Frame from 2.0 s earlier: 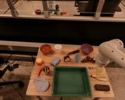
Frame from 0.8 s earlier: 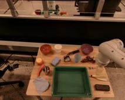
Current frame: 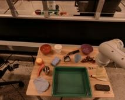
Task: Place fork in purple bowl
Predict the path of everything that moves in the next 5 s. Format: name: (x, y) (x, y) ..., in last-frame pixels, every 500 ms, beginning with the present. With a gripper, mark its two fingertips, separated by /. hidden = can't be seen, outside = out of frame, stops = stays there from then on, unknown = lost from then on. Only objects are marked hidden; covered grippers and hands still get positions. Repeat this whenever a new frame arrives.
robot's right gripper: (98, 73)/(94, 59) (98, 73)/(94, 59) (98, 73)/(95, 59) (98, 72)/(94, 58) (97, 70)/(94, 57) (98, 69)/(95, 57) (97, 70)/(95, 57) (98, 70)/(96, 57) (99, 70)/(97, 58) (99, 71)/(96, 59) (99, 72)/(97, 60)

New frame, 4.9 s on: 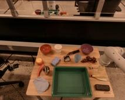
robot's right gripper: (99, 72)/(96, 60) (99, 72)/(97, 60) (100, 72)/(98, 61) (100, 72)/(97, 61) (98, 72)/(96, 61) (98, 73)/(95, 62) (98, 73)/(95, 62) (96, 70)/(95, 65) (96, 69)/(95, 66) (96, 67)/(96, 67) (97, 66)/(96, 66)

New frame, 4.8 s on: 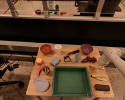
metal fork: (96, 68) (97, 66) (96, 61) (95, 57) (91, 52) (89, 49) (87, 46) stops
robot's right gripper: (97, 67)/(96, 66) (97, 66)/(97, 65) (98, 61)/(98, 60) (96, 56)/(96, 55) (90, 52)/(90, 52) (90, 49)/(90, 48) (87, 46)/(87, 45) (88, 46)/(88, 46) stops

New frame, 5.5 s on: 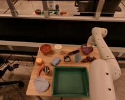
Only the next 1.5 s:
robot's right gripper: (88, 46)/(88, 46) (88, 47)/(88, 45) (88, 48)/(87, 44) (89, 51)/(87, 42)

